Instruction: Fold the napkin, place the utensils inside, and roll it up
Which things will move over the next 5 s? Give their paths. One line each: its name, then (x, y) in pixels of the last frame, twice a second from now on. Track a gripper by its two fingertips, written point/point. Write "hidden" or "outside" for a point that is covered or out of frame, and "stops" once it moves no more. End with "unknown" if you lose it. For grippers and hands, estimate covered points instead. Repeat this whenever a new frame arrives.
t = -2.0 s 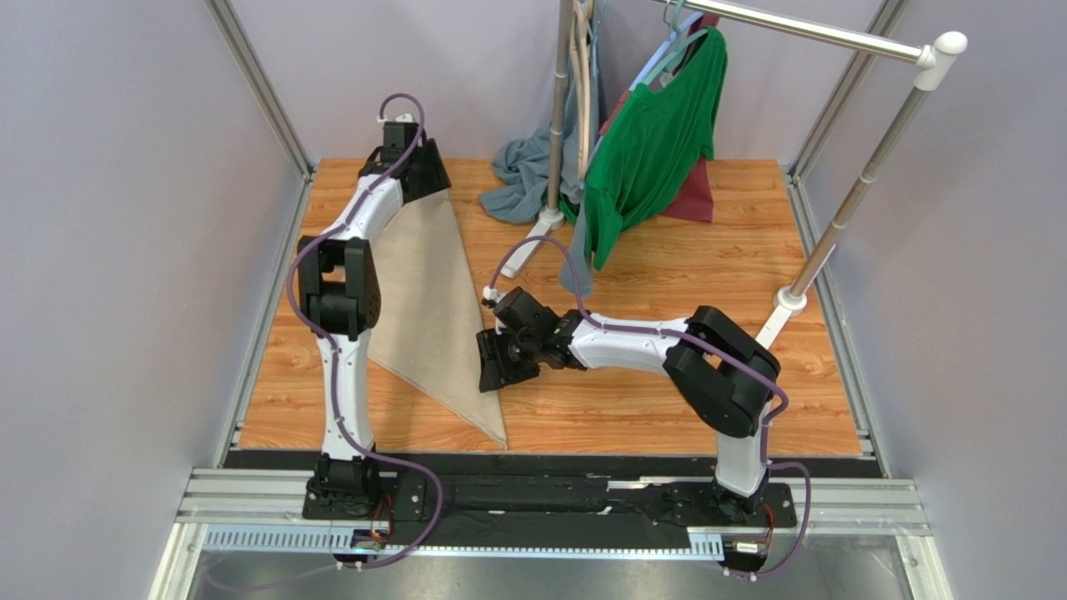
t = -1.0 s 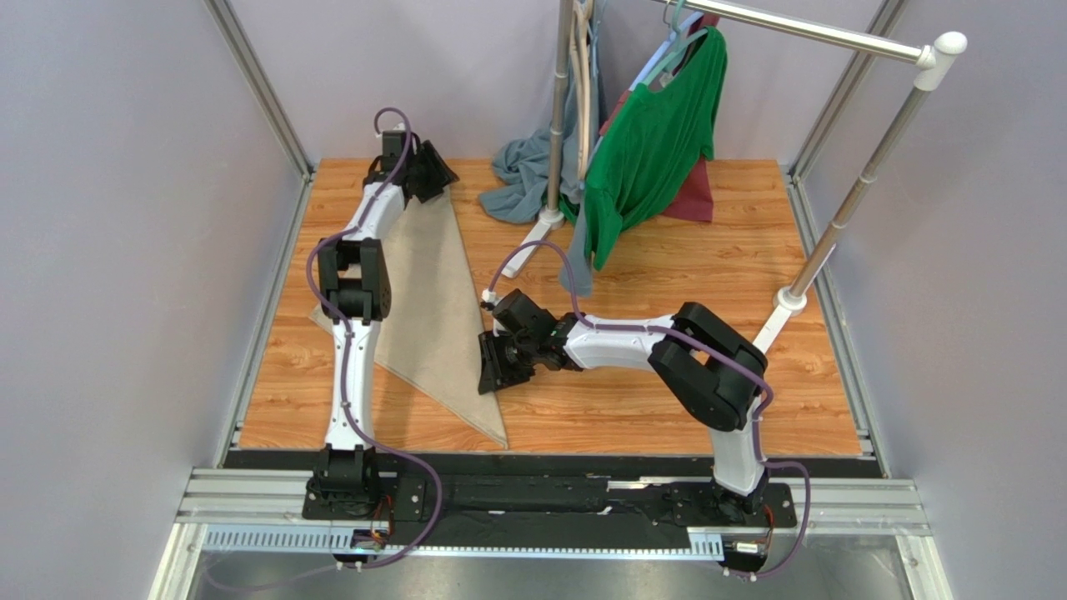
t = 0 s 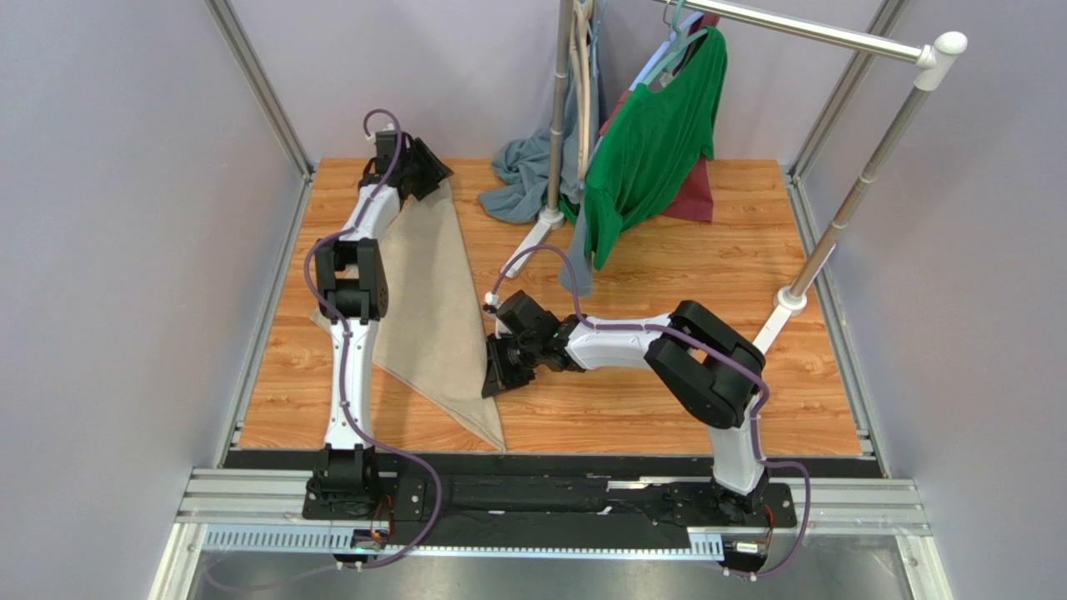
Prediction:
dark brown fork: hidden hidden hidden (673, 377) (673, 377) (673, 377) (673, 377) (657, 383) (594, 377) (546, 372) (541, 362)
robot's left gripper: (437, 183)/(451, 170) (438, 183)/(451, 170) (438, 188)/(453, 174) (401, 112)/(426, 97) (390, 188)/(420, 176) (401, 209)/(430, 200) (383, 207)/(410, 195) stops
robot's right gripper: (484, 395)/(485, 395) (484, 403)/(484, 403) (484, 406)/(486, 405) (501, 394)/(519, 386) (630, 354)/(655, 349) (658, 356)/(677, 350) (650, 369)/(667, 362) (647, 370)/(653, 367) (550, 363)/(554, 360) (545, 373)/(557, 363) (546, 372)/(547, 372)

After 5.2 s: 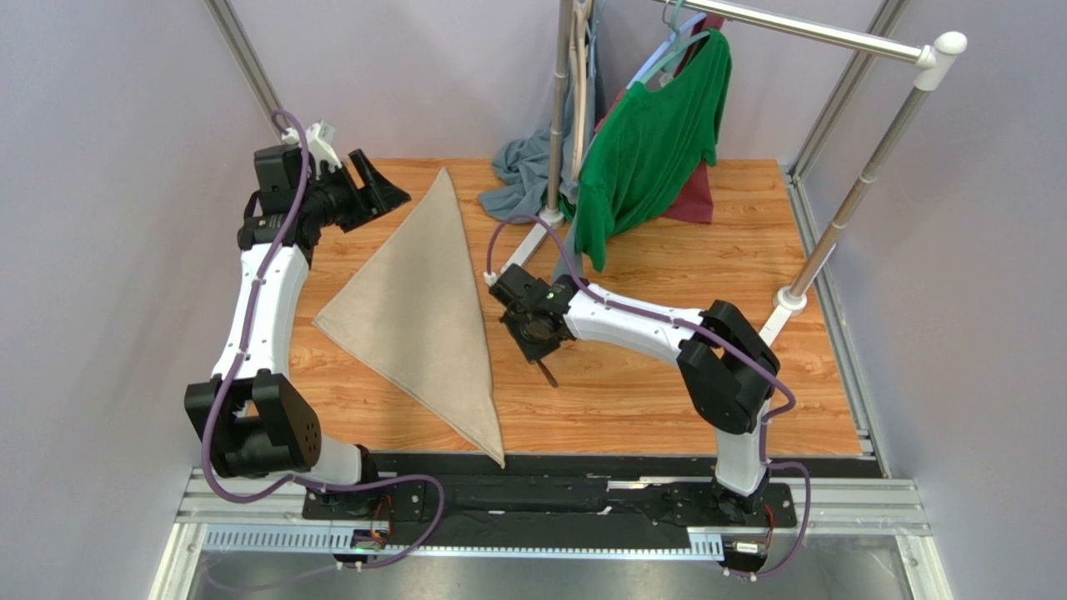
dark brown fork: (537, 357) (467, 302) (466, 306) (470, 307) (473, 305) (468, 303) stops
robot's left gripper: (382, 207)/(407, 195) (354, 210)/(378, 195) (352, 212)/(375, 196) (353, 210)/(376, 195) (353, 210)/(376, 195) (354, 210)/(376, 195) (354, 210)/(377, 195) (353, 211)/(376, 195) (350, 213)/(374, 198) (358, 211)/(384, 199) (358, 212)/(384, 199)
robot's right gripper: (534, 356)/(535, 356) (466, 300)/(467, 300) (470, 311)/(470, 311) (476, 309)/(476, 308) (475, 307)/(476, 307) (469, 304)/(470, 304) (463, 305)/(469, 305) (444, 307)/(463, 302) (522, 395)/(538, 385) (512, 456)/(526, 447) (488, 470)/(502, 459)

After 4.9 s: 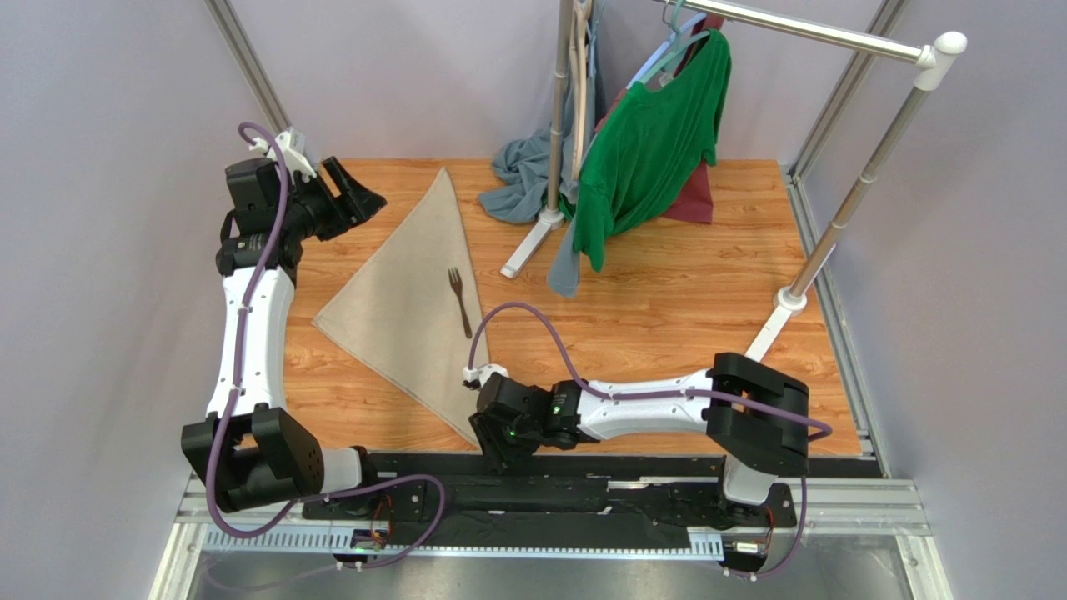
robot's left gripper: (358, 212)/(384, 199) (358, 212)/(384, 199) (358, 212)/(384, 199) (388, 239)/(415, 228) (459, 318)/(480, 308) (498, 352)/(519, 342) (502, 375)/(522, 365) (505, 380)/(524, 370) (503, 383)/(522, 374) (501, 387)/(520, 378) (492, 353)/(516, 341)
robot's right gripper: (487, 468)/(501, 458) (495, 473)/(507, 464) (501, 468)/(504, 466) (507, 468)/(507, 468) (517, 467)/(518, 467) (518, 466)/(518, 466) (518, 466)/(518, 466) (522, 467)/(522, 467) (513, 445)/(513, 444) (506, 402)/(506, 402) (506, 393)/(506, 393)

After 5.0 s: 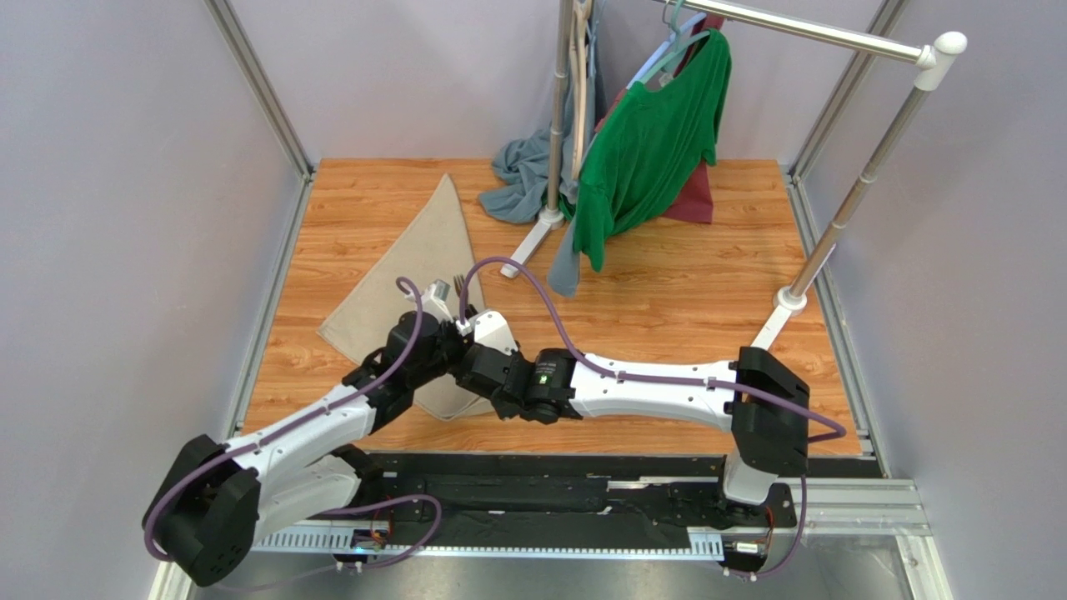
robot's left gripper: (492, 353)/(516, 341) (429, 340)/(453, 323) (429, 357)/(453, 344) (437, 338)/(462, 331) (468, 314)/(487, 312) (465, 327)/(480, 326) (470, 324)/(475, 323) (481, 296)/(481, 296) (475, 273)/(475, 273) (466, 268)/(466, 268) (468, 256)/(468, 256)
robot's right gripper: (506, 393)/(506, 393) (493, 364)/(493, 364) (486, 340)/(489, 338) (483, 326)/(506, 314) (525, 376)/(546, 365) (520, 378)/(540, 368) (520, 380)/(539, 370) (523, 378)/(543, 368) (534, 366)/(554, 357) stops

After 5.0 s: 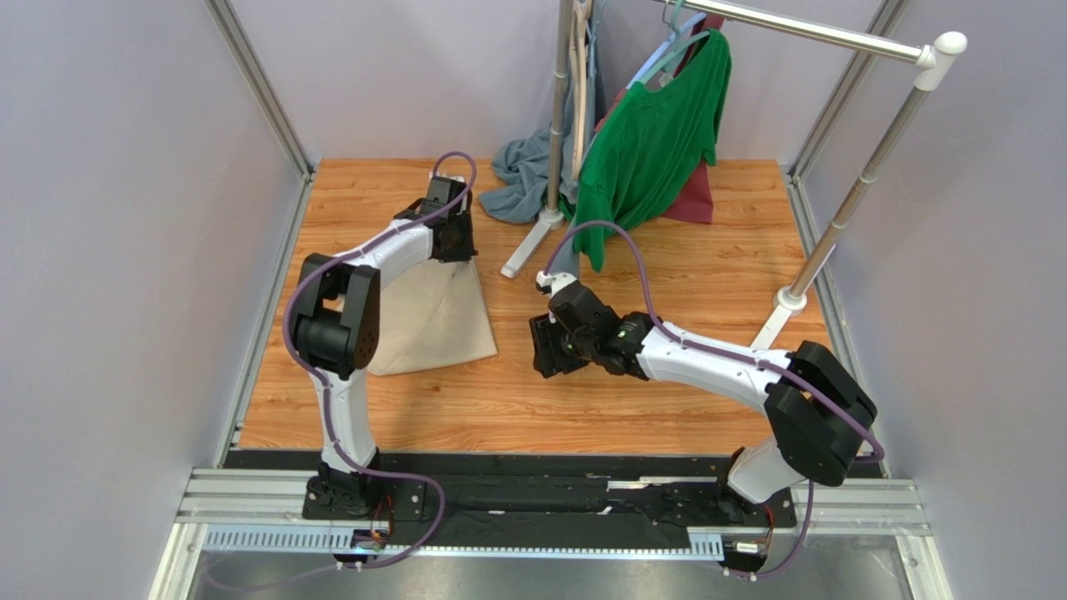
beige cloth napkin: (417, 298) (417, 298) (417, 298) (417, 298) (417, 298) (417, 299) (416, 300) (414, 312) (415, 320) (417, 321) (413, 310)
robot's left gripper: (468, 256)/(468, 256) (466, 257)/(466, 257) (465, 252)/(474, 251) (431, 264)/(463, 258) (408, 283)/(439, 269) (402, 283)/(433, 268) (402, 283)/(432, 269) (391, 283)/(423, 267) (360, 327)/(393, 300) (363, 347)/(389, 314) (359, 326)/(382, 293)
robot's right gripper: (536, 366)/(556, 358) (535, 371)/(556, 363) (531, 375)/(551, 367) (509, 364)/(528, 358) (487, 357)/(501, 353) (485, 349)/(495, 347) (488, 351)/(489, 351) (448, 407)/(461, 403) (466, 351)/(490, 340) (457, 288)/(480, 279) (455, 295)/(477, 287)

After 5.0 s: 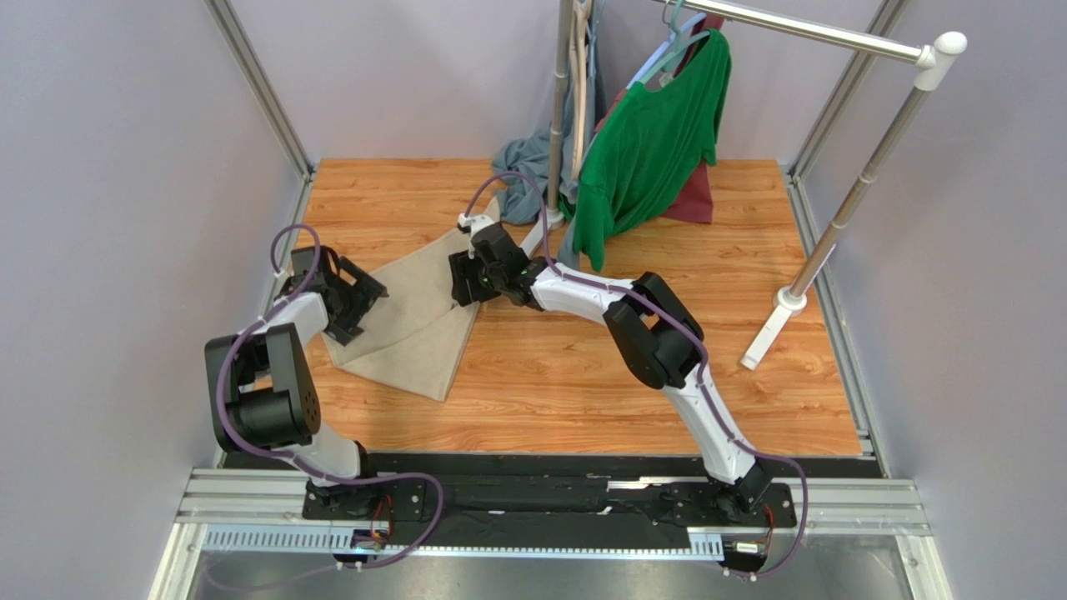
beige cloth napkin: (413, 310) (402, 307) (380, 332) (370, 343) stops
robot's left gripper: (360, 328)/(383, 295) (346, 304)/(370, 272) (306, 231)/(340, 201) (312, 241)/(348, 214) (316, 229)/(353, 207) (324, 231)/(360, 210) (328, 231)/(363, 210) stops
robot's right gripper: (456, 294)/(478, 286) (453, 298)/(473, 294) (433, 339)/(454, 339) (429, 350)/(453, 348) (510, 281)/(533, 280) (501, 280)/(522, 279) (498, 265)/(515, 264) (504, 265)/(517, 263) (508, 262)/(509, 262) (496, 270)/(497, 269) (476, 272)/(476, 272)

